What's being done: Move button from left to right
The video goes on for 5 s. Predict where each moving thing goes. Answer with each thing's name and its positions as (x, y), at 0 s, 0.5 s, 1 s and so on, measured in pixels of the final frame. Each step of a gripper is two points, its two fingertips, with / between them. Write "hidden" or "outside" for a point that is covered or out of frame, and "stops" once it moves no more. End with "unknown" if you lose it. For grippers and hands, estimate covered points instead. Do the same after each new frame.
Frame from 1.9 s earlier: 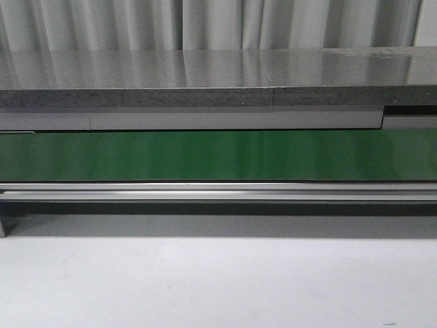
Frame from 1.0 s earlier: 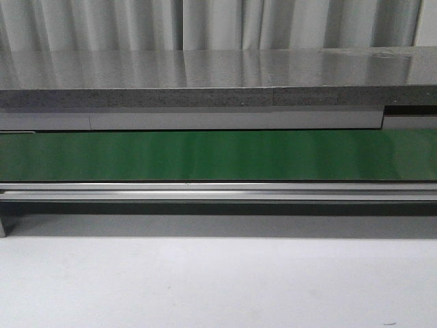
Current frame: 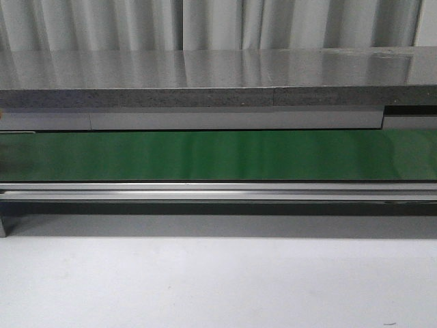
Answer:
black push button with yellow cap: (1, 115) (7, 139) (23, 143) (50, 144) (77, 145) (106, 145) (137, 145) (168, 145) (200, 145) (231, 145) (262, 145)

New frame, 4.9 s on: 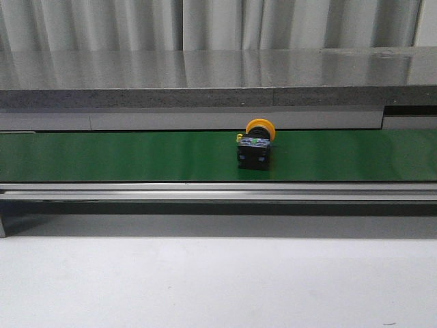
black push button with yellow cap: (256, 145) (287, 145) (321, 145) (356, 145) (390, 144) (413, 136) (421, 119) hidden hidden hidden hidden
robot's right gripper: outside outside outside outside (397, 108)/outside (384, 148)/(432, 149) (400, 124)/(435, 121) outside outside outside outside

